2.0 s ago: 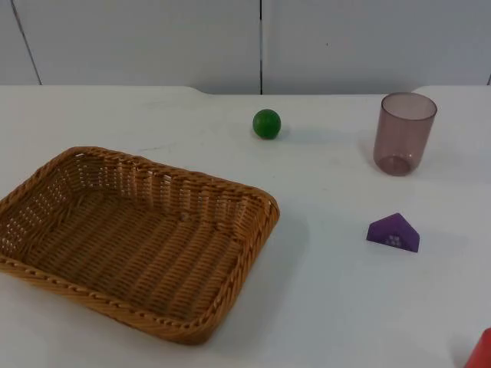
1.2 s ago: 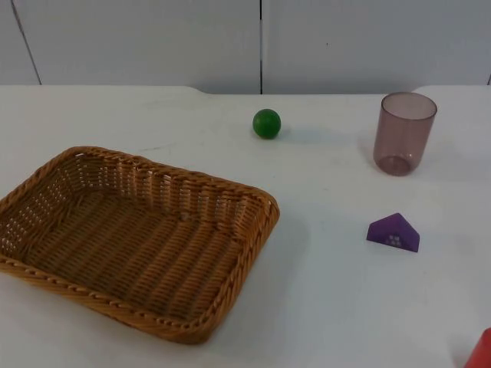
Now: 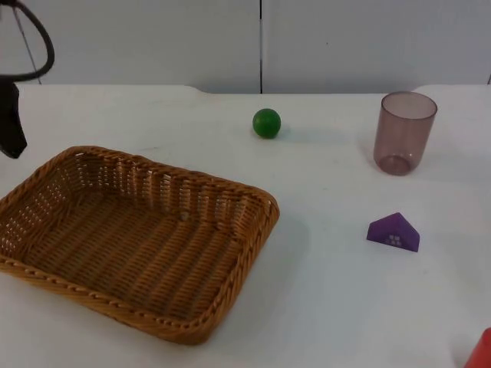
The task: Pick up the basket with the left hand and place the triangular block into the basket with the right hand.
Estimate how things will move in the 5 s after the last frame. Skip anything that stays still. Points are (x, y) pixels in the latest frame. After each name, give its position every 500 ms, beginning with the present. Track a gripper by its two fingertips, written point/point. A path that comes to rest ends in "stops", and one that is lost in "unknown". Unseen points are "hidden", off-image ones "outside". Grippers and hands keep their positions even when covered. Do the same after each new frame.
brown wicker basket: (132, 240) (132, 240) (132, 240) (124, 181) (132, 188) (135, 216) (146, 234) stops
purple triangular block: (394, 233) (394, 233) (394, 233) (394, 233) (394, 233) (394, 233) (394, 233) (394, 233) (394, 233) (394, 233) (407, 198)
robot's left gripper: outside/(12, 147) (10, 205)/(49, 212) (27, 217)/(52, 220) (23, 198)/(30, 198) outside outside outside stops
robot's right gripper: outside outside outside outside outside outside outside (456, 175)/outside (395, 223)/(418, 183) (388, 245)/(405, 212) (397, 238)/(404, 223)

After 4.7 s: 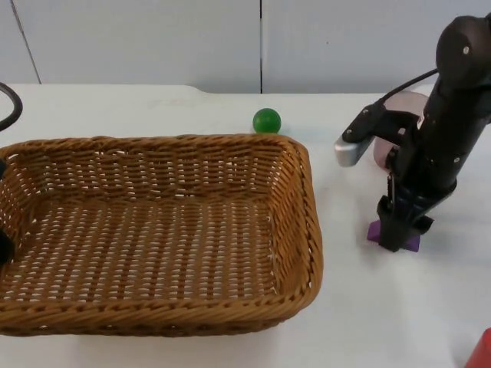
brown wicker basket: (147, 235) (147, 235) (147, 235) (147, 235) (147, 235) (147, 235) (159, 230) (223, 205) (259, 208) (263, 215) (262, 215)
purple triangular block: (394, 233) (415, 175) (354, 122) (273, 105) (213, 210) (216, 242) (229, 237) (293, 216) (316, 218) (317, 224) (317, 223)
robot's left gripper: outside outside outside outside outside outside outside/(2, 249) (98, 220)/(106, 217) (154, 222)/(162, 220) (125, 221)/(181, 205) (16, 51)/(89, 40)
robot's right gripper: (390, 244)/(405, 215) (409, 204)/(416, 189) (438, 68)/(451, 53) (232, 105)/(247, 83) (207, 228)/(223, 206) (191, 164)/(225, 124) outside outside outside outside outside

